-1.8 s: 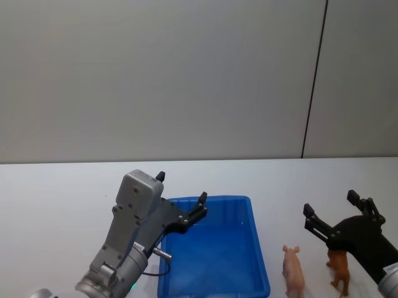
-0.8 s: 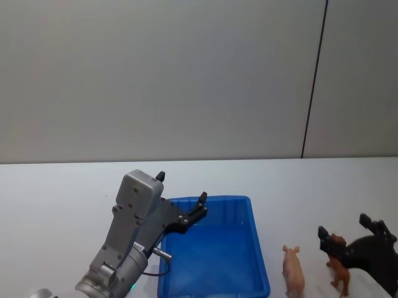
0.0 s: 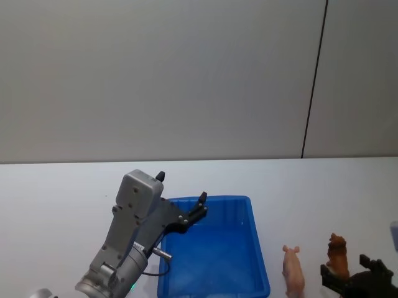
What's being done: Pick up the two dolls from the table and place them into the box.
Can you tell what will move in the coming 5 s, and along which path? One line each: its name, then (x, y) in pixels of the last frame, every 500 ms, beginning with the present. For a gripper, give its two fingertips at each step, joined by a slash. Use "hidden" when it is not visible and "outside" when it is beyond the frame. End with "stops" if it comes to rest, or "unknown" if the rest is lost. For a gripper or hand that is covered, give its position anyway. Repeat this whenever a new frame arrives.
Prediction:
brown toy lion: (338, 263) (338, 261) (330, 250) (313, 222) (275, 205) (245, 218) (218, 239) (197, 255) stops
robot's right gripper: (323, 269)/(360, 258) (318, 276)/(346, 270) (329, 268)/(340, 265) (315, 236)/(326, 232) (277, 216)/(287, 211) (233, 224)/(250, 215) (229, 229)/(259, 214) (259, 242)/(292, 228) (277, 270)/(310, 256) (282, 284)/(312, 273) (290, 280)/(305, 274)

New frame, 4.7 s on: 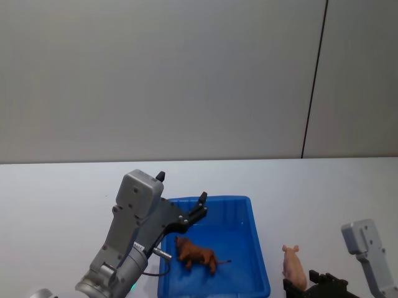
pink toy pig: (294, 270) (296, 258) (286, 225) (256, 206) (247, 231) (239, 255) (237, 260) stops
robot's left gripper: (162, 175)/(201, 194) (162, 175)/(201, 194) (161, 175)/(201, 194) (162, 175)/(201, 194) (161, 175)/(201, 194) (161, 175)/(201, 194) (161, 176)/(200, 196) (137, 191)/(177, 208) (103, 227)/(145, 239) (90, 261)/(133, 270) (92, 270)/(133, 278)
robot's right gripper: (285, 284)/(309, 275) (292, 273)/(306, 269) (284, 236)/(298, 231) (246, 215)/(259, 209) (219, 216)/(244, 203) (241, 221)/(273, 203) (268, 227)/(300, 209) (277, 229)/(308, 210) (279, 229)/(311, 211) stops

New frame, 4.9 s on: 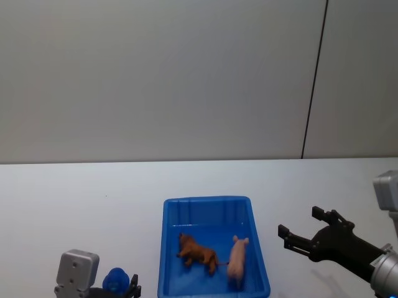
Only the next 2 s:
round blue toy: (116, 282) (116, 282) (114, 282) (140, 247) (167, 212)
robot's left gripper: (91, 270)/(133, 278) (94, 271)/(134, 279) (100, 275)/(126, 281) (115, 249)/(134, 254) (156, 205)/(175, 213)

